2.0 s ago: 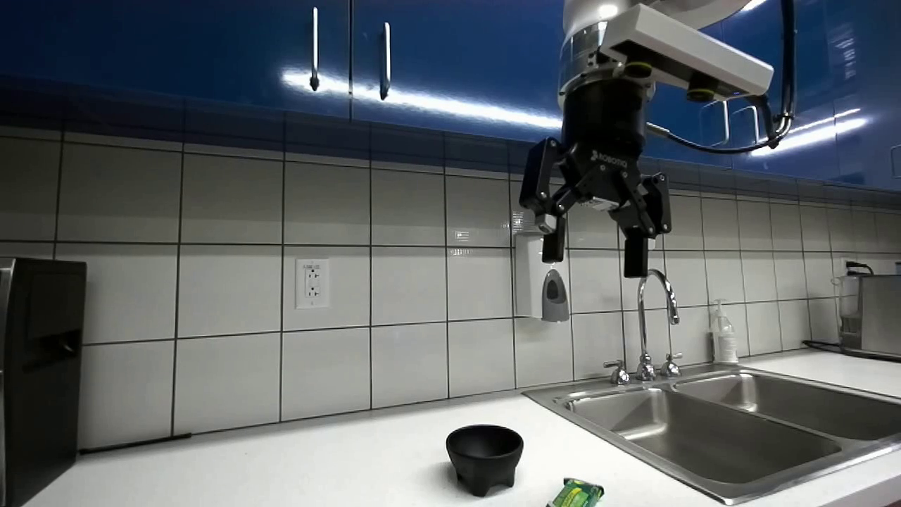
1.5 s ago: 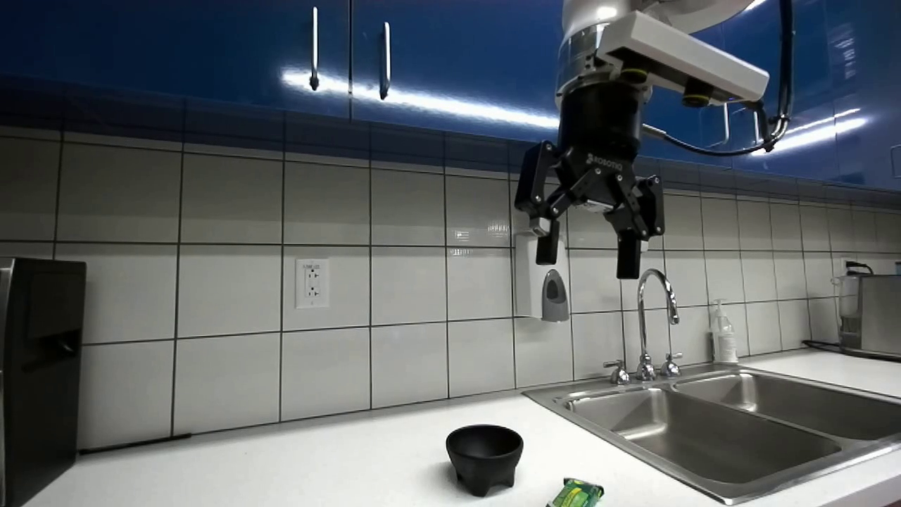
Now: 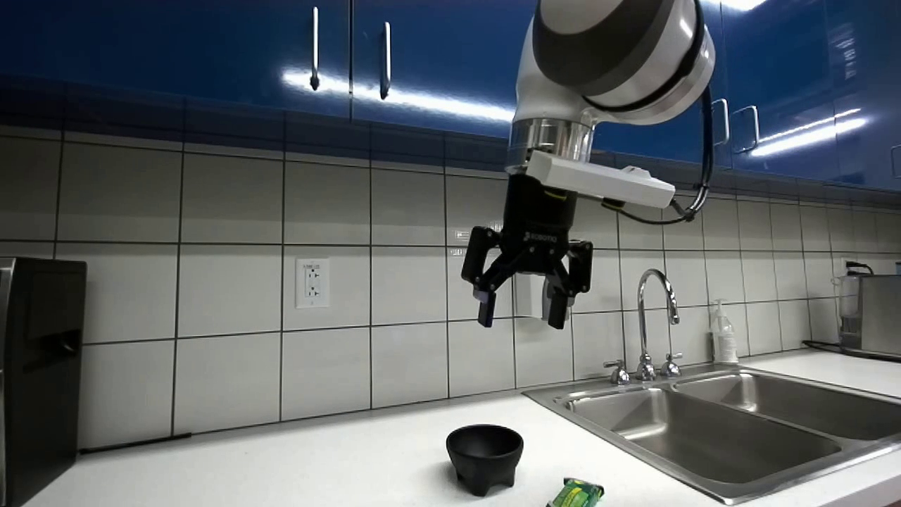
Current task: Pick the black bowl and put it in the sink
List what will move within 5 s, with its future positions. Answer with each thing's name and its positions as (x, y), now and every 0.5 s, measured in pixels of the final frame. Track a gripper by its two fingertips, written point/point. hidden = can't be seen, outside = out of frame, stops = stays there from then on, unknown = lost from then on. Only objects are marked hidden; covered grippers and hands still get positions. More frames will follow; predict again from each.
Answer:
gripper: (551, 325)/(488, 324) (529, 335)/(468, 337) (513, 348)/(455, 353) (510, 366)/(453, 371) (499, 382)/(442, 386) (487, 399)/(431, 402) (482, 409)/(428, 413) (479, 421)/(426, 426) (481, 434)/(429, 440) (482, 441)/(430, 448) (471, 449)/(438, 453)

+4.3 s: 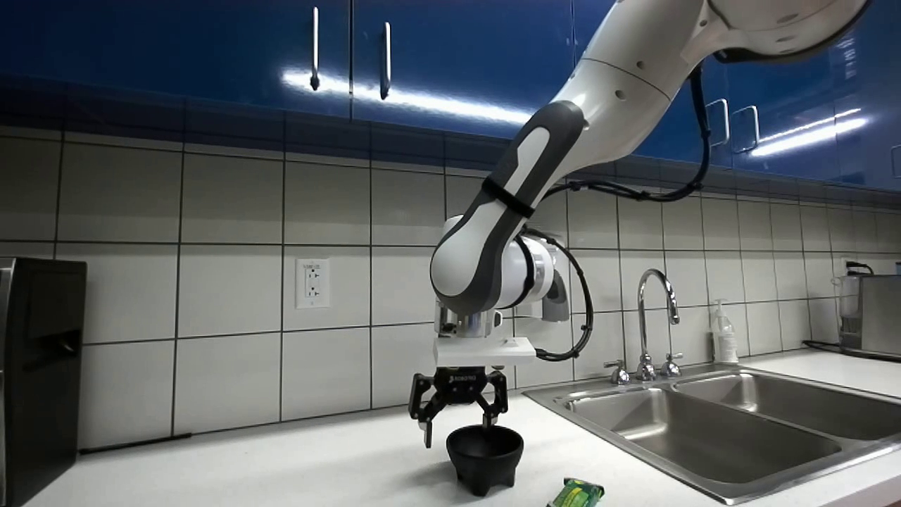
black bowl: (484, 459) (486, 459) (487, 458) (489, 458) (481, 445) (484, 412) (506, 394) (539, 383) (574, 377) (607, 376) (637, 378)
gripper: (483, 438)/(430, 444) (479, 445)/(432, 451) (462, 451)/(445, 453) (454, 448)/(449, 449) (448, 436)/(444, 437) (444, 400)/(440, 400) (473, 383)/(469, 383) (508, 374)/(505, 373) (545, 368)/(541, 368) (574, 363)/(570, 363) (597, 363)/(594, 362)

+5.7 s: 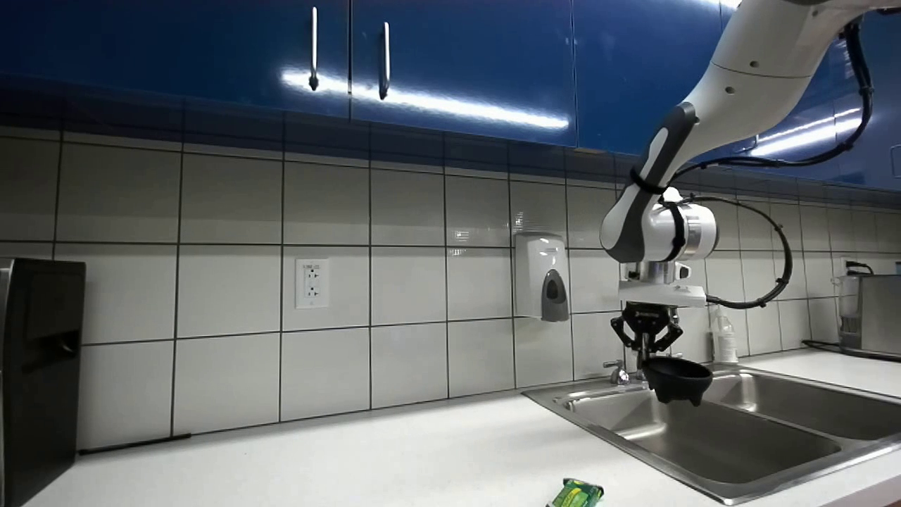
black bowl: (677, 380) (688, 394) (697, 408) (701, 427) (704, 447) (708, 465) (712, 478) stops
gripper: (645, 368)/(641, 368) (663, 380)/(659, 380) (664, 397)/(660, 397) (669, 417)/(665, 416) (671, 437)/(667, 437) (674, 452)/(670, 451) (681, 466)/(677, 466) (684, 472)/(680, 471) (693, 474)/(674, 471) (701, 464)/(655, 456) (687, 436)/(642, 427)

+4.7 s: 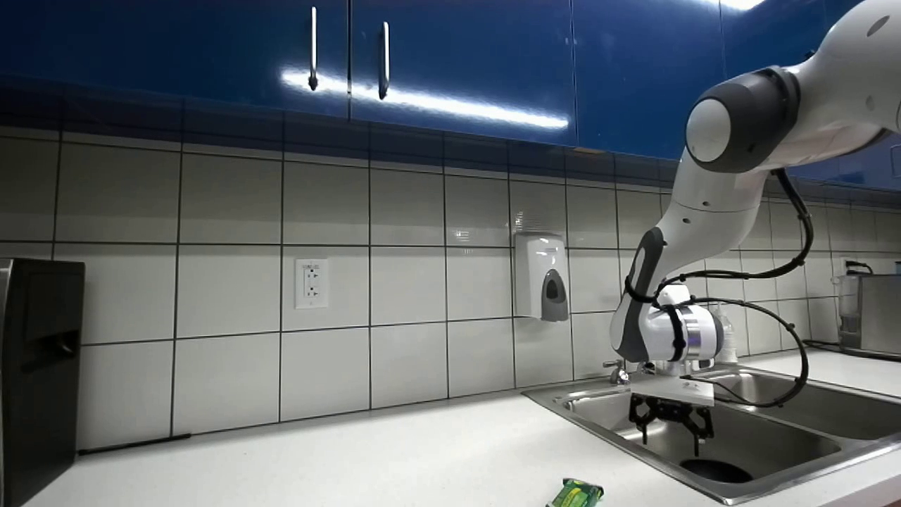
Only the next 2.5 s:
gripper: (695, 453)/(648, 444) (682, 423)/(637, 414) (664, 406)/(620, 396) (650, 393)/(605, 383) (647, 373)/(601, 365) (648, 352)/(601, 346)

